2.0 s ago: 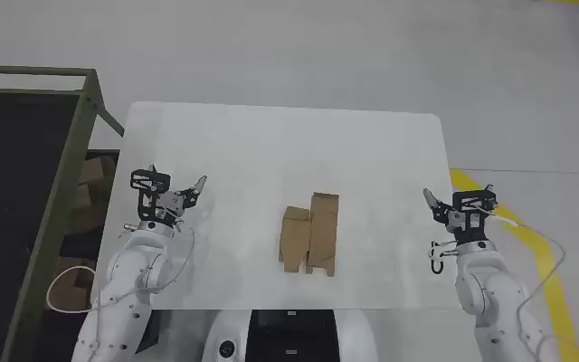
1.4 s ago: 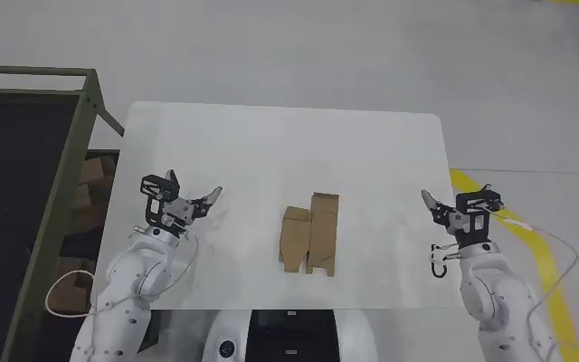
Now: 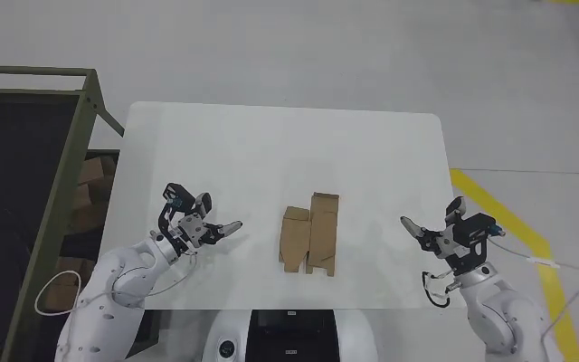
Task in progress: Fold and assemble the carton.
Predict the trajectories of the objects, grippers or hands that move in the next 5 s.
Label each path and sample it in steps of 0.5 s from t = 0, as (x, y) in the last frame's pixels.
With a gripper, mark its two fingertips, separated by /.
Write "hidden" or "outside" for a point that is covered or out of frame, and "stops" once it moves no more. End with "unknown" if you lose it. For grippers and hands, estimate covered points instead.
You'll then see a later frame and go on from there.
brown cardboard carton: (309, 235) (309, 235) (309, 235) (309, 235) (309, 235) (310, 235) (310, 235) (312, 235) (309, 224) (299, 218) (299, 218)
robot's left gripper: (209, 197)/(242, 227) (224, 198)/(253, 223) (239, 201)/(264, 222) (262, 220)/(282, 238) (273, 226)/(295, 238) (279, 229)/(300, 236) (285, 230)/(302, 231) (296, 230)/(296, 230) (294, 223)/(295, 224) (276, 215)/(276, 215) (276, 216)/(276, 216)
robot's right gripper: (398, 220)/(448, 197) (388, 221)/(433, 196) (380, 227)/(418, 196) (377, 231)/(407, 200) (378, 229)/(404, 199) (379, 231)/(403, 200) (379, 232)/(403, 201) (379, 232)/(402, 200) (377, 241)/(391, 207) (372, 249)/(375, 215) (368, 250)/(371, 216)

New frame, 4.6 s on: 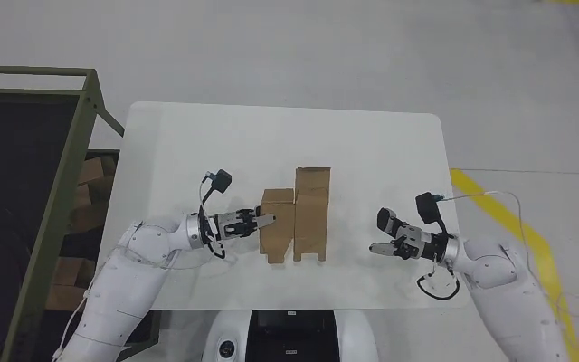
brown cardboard carton: (296, 217) (301, 219) (306, 221) (309, 222) (310, 223) (310, 223) (307, 229) (303, 230) (297, 234) (295, 239) (294, 240)
robot's left gripper: (275, 217)/(275, 217) (280, 215)/(280, 215) (284, 218)/(284, 219) (287, 222)/(287, 222) (288, 222)/(288, 223) (286, 217)/(288, 224) (264, 197)/(256, 221) (264, 197)/(256, 220) (273, 180)/(265, 204) (285, 181)/(276, 206) (295, 189)/(288, 207)
robot's right gripper: (370, 250)/(373, 216) (360, 249)/(364, 217) (338, 253)/(336, 220) (337, 244)/(330, 218) (324, 233)/(323, 227) (323, 231)/(323, 231) (319, 239)/(319, 238) (318, 239)/(318, 238) (313, 241)/(313, 241) (309, 246)/(309, 246) (309, 246)/(309, 246)

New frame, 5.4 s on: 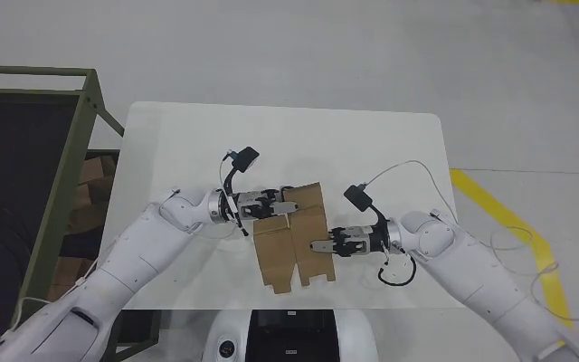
brown cardboard carton: (294, 239) (295, 241) (292, 224) (291, 212) (290, 189) (289, 175) (293, 169) (297, 169) (298, 171) (301, 173) (302, 174)
robot's left gripper: (299, 197)/(295, 208) (299, 204)/(299, 205) (292, 191)/(292, 191) (285, 181)/(285, 181) (273, 153)/(273, 153) (271, 148)/(271, 148) (269, 137)/(269, 137) (273, 138)/(273, 138) stops
robot's right gripper: (309, 246)/(309, 245) (310, 246)/(309, 245) (324, 248)/(315, 228) (342, 249)/(327, 218) (350, 245)/(333, 216) (350, 247)/(331, 218) (329, 264)/(318, 221) (315, 248)/(311, 219) (313, 232)/(311, 218) (314, 222)/(314, 222) (322, 219)/(322, 219)

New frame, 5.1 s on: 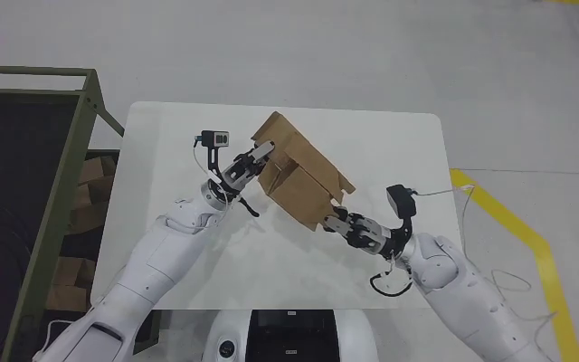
brown cardboard carton: (302, 174) (305, 173) (309, 174) (314, 178) (319, 182) (324, 187) (315, 196) (306, 205) (302, 210) stops
robot's left gripper: (274, 143)/(274, 143) (275, 146)/(275, 146) (275, 150)/(274, 150) (274, 151)/(274, 151) (280, 153)/(263, 152) (260, 151)/(233, 153) (260, 163)/(223, 166) (251, 173)/(214, 174) (253, 174)/(218, 175) (257, 190)/(221, 188) (258, 198)/(225, 194)
robot's right gripper: (324, 218)/(324, 218) (335, 213)/(334, 213) (343, 210)/(343, 210) (347, 207)/(347, 207) (348, 208)/(348, 207) (347, 211)/(346, 211) (338, 220)/(338, 220) (334, 224)/(334, 224) (332, 225)/(332, 225) (330, 228)/(330, 228) (328, 229)/(328, 229)

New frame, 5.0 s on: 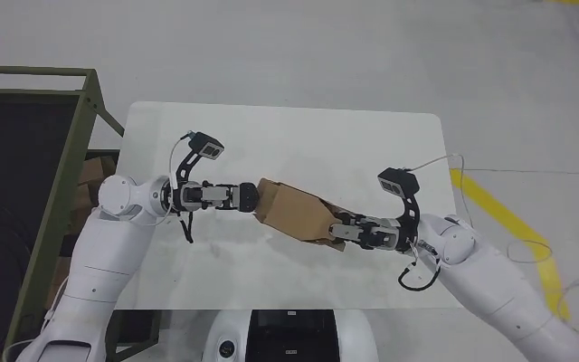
brown cardboard carton: (300, 214) (299, 214) (298, 216) (293, 221) (291, 225) (288, 226) (283, 225) (281, 221) (280, 215) stops
robot's left gripper: (258, 198)/(225, 194) (267, 199)/(237, 195) (271, 212)/(242, 206) (276, 217)/(250, 212) (281, 224)/(257, 218) (284, 231)/(272, 227) (282, 231)/(276, 230) (278, 228)/(278, 228) (275, 220)/(275, 220) stops
robot's right gripper: (328, 229)/(328, 229) (326, 230)/(326, 230) (326, 230)/(325, 229) (322, 233)/(322, 232) (316, 240)/(315, 239) (314, 240)/(314, 239) (314, 238)/(314, 237) (315, 237)/(314, 236) (348, 264)/(319, 223) (372, 254)/(335, 210) (371, 246)/(333, 203)

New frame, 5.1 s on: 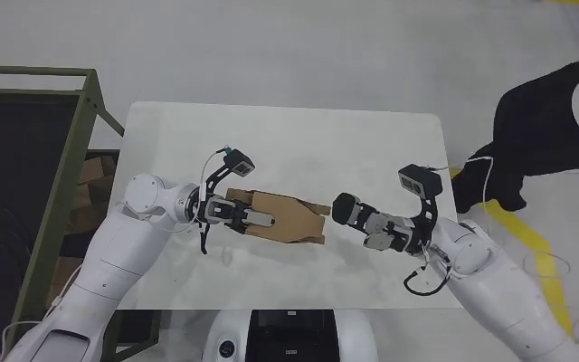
robot's right gripper: (368, 244)/(331, 205) (364, 261)/(319, 219) (357, 286)/(308, 230) (294, 292)/(280, 225) (275, 291)/(272, 225) (285, 265)/(279, 212) (283, 267)/(278, 213) (315, 285)/(303, 205) (330, 279)/(327, 196) (310, 285)/(323, 201) (304, 274)/(325, 198)

